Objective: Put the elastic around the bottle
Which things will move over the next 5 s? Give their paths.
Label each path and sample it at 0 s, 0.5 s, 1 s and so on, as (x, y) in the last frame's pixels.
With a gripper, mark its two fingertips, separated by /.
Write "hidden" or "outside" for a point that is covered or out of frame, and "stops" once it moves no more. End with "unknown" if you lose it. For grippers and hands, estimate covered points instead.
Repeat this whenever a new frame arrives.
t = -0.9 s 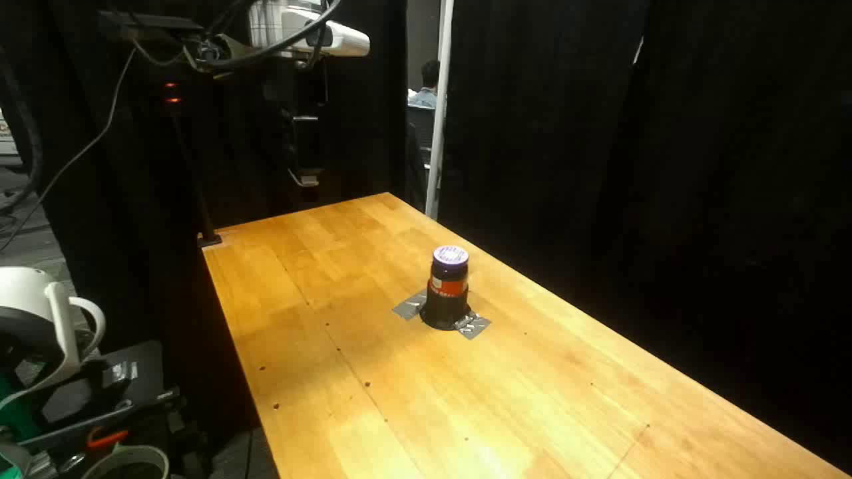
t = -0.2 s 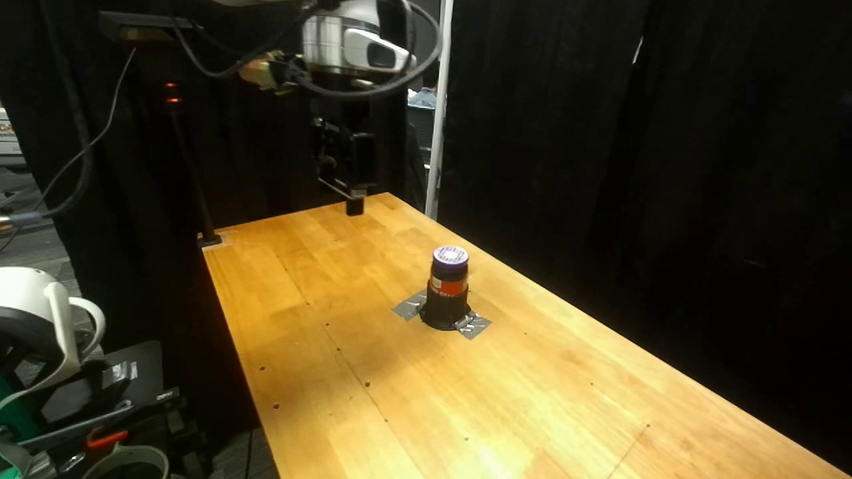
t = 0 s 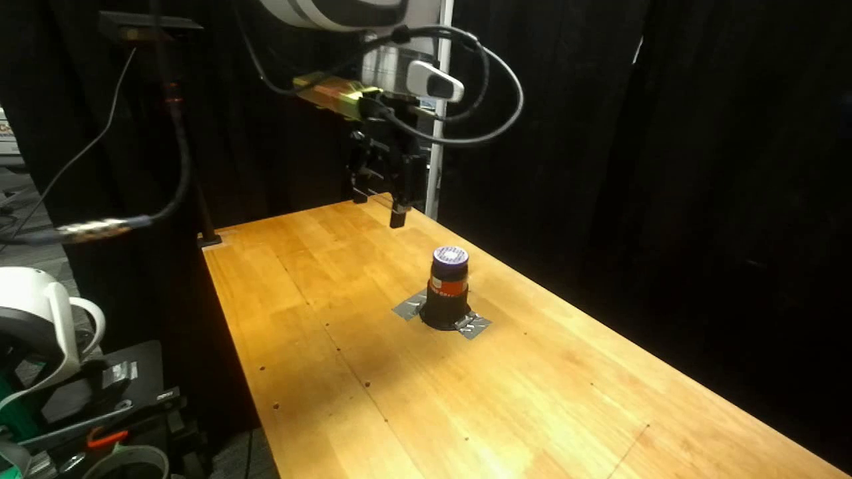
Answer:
thin tan rubber band: (379, 202) (419, 221) (451, 237) (462, 248) (443, 251) (438, 256) (432, 261) (428, 265) (434, 271) (442, 272) (447, 273)
gripper: (396, 225)/(361, 203) (437, 248)/(404, 223) (466, 257)/(435, 234) (479, 269)/(447, 248) (456, 281)/(423, 259) (455, 286)/(421, 263) (453, 284)/(418, 263) (443, 288)/(408, 267) (445, 287)/(423, 275) (425, 286)/(421, 284) (461, 282)/(454, 280)

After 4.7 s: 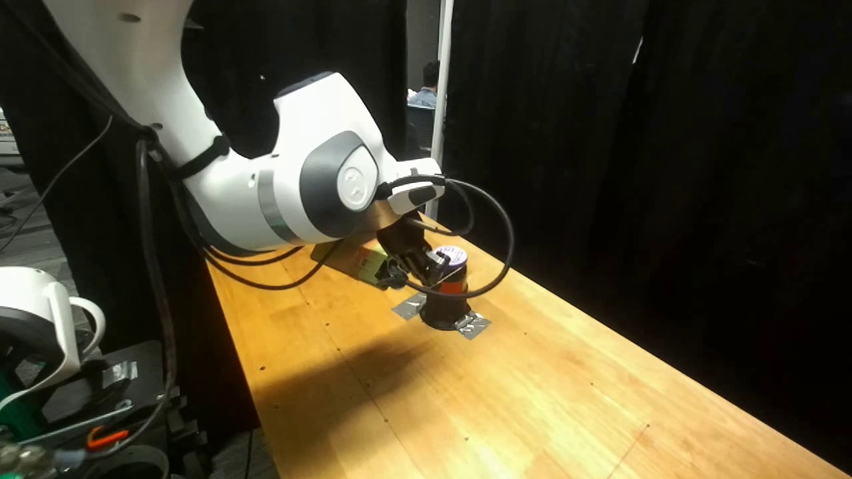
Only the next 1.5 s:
gripper: (436, 288)/(432, 287) (464, 268)/(459, 267) (430, 253)/(426, 253) (390, 286)/(386, 286)

